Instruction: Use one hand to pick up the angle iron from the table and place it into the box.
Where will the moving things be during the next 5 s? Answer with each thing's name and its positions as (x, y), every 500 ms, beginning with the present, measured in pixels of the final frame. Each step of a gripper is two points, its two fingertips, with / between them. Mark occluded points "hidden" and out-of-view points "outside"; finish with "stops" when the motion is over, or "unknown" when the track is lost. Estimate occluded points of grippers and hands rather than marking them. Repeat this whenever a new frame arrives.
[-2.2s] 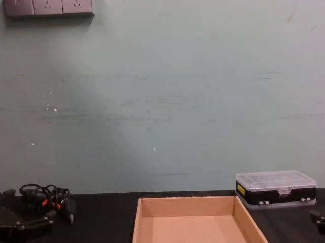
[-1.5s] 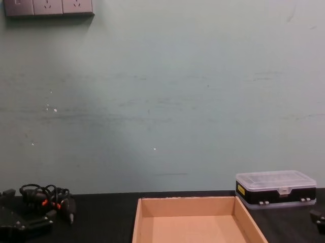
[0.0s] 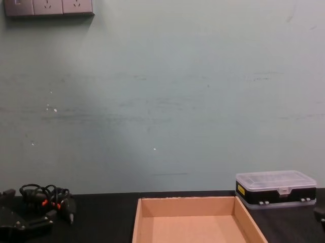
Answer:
robot's right gripper: (318, 215)/outside outside outside outside outside outside outside outside outside outside outside

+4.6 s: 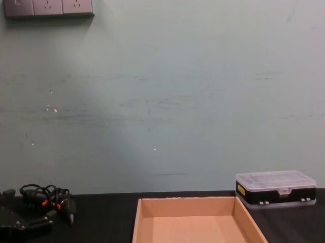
silver angle iron bracket: hidden hidden (244, 202) (224, 211) (221, 226) (222, 234) (223, 239) (224, 242) stops
robot's right gripper: outside (290, 238)/(290, 233) (239, 198)/(240, 194) (220, 210)/(221, 207) (216, 229)/(217, 226) (218, 235)/(219, 232) (218, 234)/(225, 223) (223, 218)/(240, 195) (236, 183)/(259, 158) (259, 178)/(282, 151) outside/(277, 230)

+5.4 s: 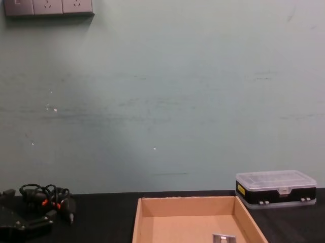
silver angle iron bracket: hidden hidden hidden hidden hidden hidden (234, 240) (209, 227) (183, 217) (178, 224) (170, 233)
robot's right gripper: outside outside outside outside outside outside outside (182, 208)/(193, 194) (164, 214)/(176, 202) (162, 222)/(173, 210) (151, 234)/(162, 222)

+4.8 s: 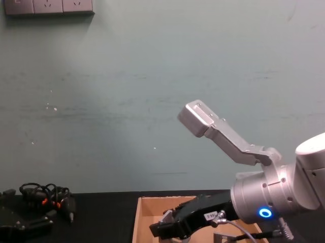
silver angle iron bracket: (172, 230) (168, 237) (167, 241) stops
robot's right gripper: (154, 230)/(165, 218) (151, 236)/(162, 224) (151, 236)/(170, 217) (158, 216)/(185, 193) (179, 199)/(208, 175) (182, 221)/(210, 191) outside outside outside outside outside

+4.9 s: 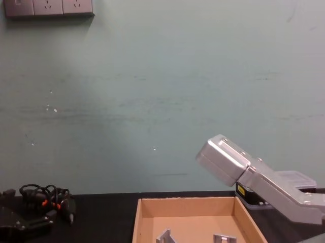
silver angle iron bracket: hidden hidden hidden hidden (211, 181) (209, 195) (208, 208) (207, 221) (207, 224) (207, 226) (207, 227)
robot's right gripper: outside outside outside (199, 173)/(202, 170) (204, 177)/(207, 175) (201, 194)/(204, 192) (198, 206)/(201, 205) (199, 217)/(201, 215) (195, 213)/(206, 206) (199, 182)/(224, 164) (234, 173)/(266, 146)

